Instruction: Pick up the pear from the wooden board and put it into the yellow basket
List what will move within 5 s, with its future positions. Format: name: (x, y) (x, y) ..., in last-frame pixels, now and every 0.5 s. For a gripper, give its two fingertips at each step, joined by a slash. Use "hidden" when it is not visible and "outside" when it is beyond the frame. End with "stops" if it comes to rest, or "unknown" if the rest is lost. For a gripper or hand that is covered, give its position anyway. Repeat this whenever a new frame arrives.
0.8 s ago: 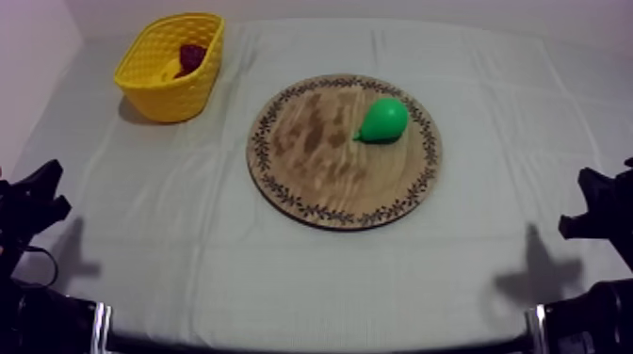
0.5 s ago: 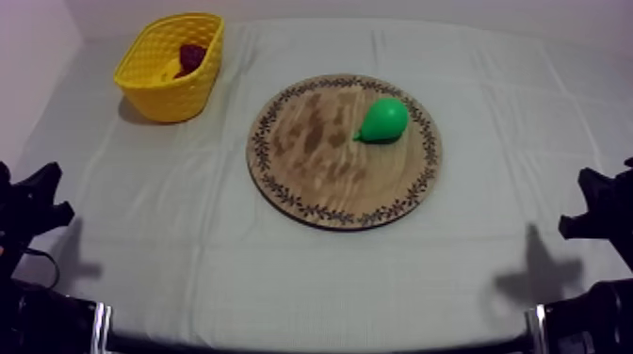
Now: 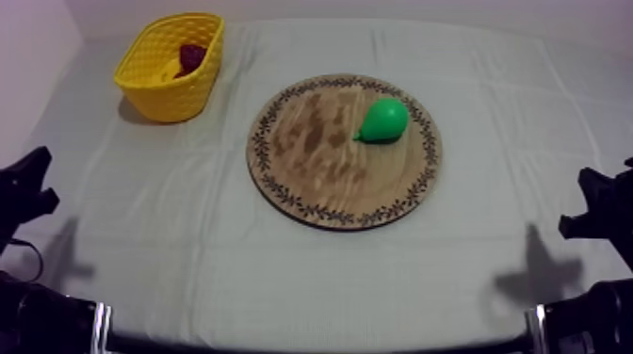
green pear: (384, 121) (384, 121) (384, 121) (384, 121) (384, 121) (384, 121) (384, 121) (384, 121) (381, 122) (367, 106) (336, 63)
robot's left gripper: (52, 159)/(52, 159) (25, 81)/(25, 81) outside outside outside (367, 51)/(376, 61) (343, 55)/(382, 110) (362, 80)/(397, 132) (367, 93)/(396, 136) (368, 98)/(389, 129) (348, 53)/(376, 81)

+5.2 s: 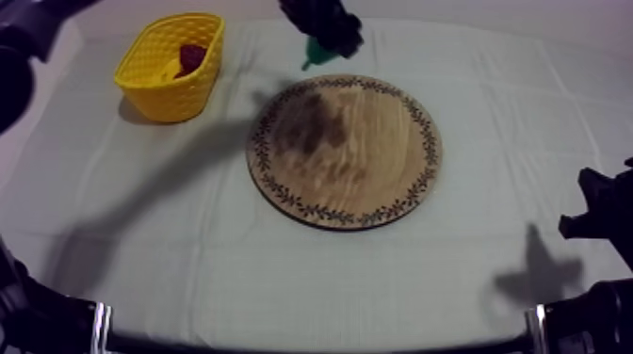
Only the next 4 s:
green pear: (324, 45) (267, 43) (210, 41) (152, 39) (158, 49) (164, 60) (170, 70) stops
robot's left gripper: (314, 30)/(345, 56) outside/(213, 13) (141, 19)/(175, 23) (139, 37)/(176, 38) (123, 21)/(174, 19) outside (47, 17)/(47, 17) (32, 117)/(32, 117) (53, 163)/(53, 163)

